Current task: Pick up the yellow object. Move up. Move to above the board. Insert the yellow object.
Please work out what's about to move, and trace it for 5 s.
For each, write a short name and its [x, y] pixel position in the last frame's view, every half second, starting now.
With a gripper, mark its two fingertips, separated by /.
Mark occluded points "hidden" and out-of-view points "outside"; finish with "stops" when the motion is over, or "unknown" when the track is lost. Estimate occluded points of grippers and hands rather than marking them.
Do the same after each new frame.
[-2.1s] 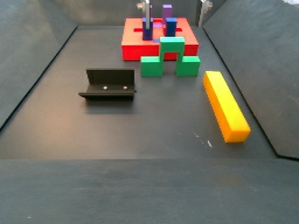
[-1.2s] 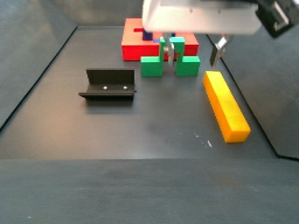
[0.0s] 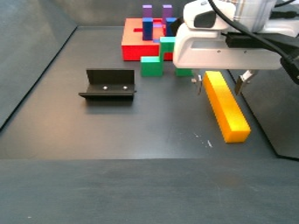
yellow rectangular bar: [226, 106] [226, 106] [226, 106] [226, 106] [226, 106] [226, 107] [227, 107] [232, 102] [242, 80] [257, 53] hidden
gripper: [197, 92]/[234, 93] [203, 95]/[239, 96] [207, 104]/[243, 103] [207, 107]/[242, 106] [211, 104]/[234, 104] [211, 104]/[227, 104] [215, 104]/[231, 104] [217, 103]/[233, 103] [223, 87]/[240, 86] [246, 25]/[268, 25] outside

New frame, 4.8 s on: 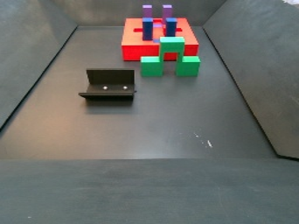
yellow rectangular bar: hidden hidden hidden hidden hidden hidden hidden [155, 7] [157, 7] [160, 7] [160, 10]
gripper: outside outside outside outside outside outside outside [146, 8]/[158, 7] [149, 9]/[160, 9] [153, 9]/[165, 9] [152, 12]/[163, 11]

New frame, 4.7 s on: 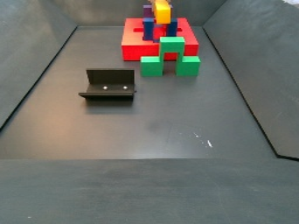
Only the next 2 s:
yellow rectangular bar: [161, 7] [159, 13] [158, 19] [159, 25] [159, 26]
gripper: [153, 10]/[164, 9] [151, 13]/[162, 13] [150, 20]/[161, 19] [151, 27]/[162, 27] [151, 27]/[161, 27]

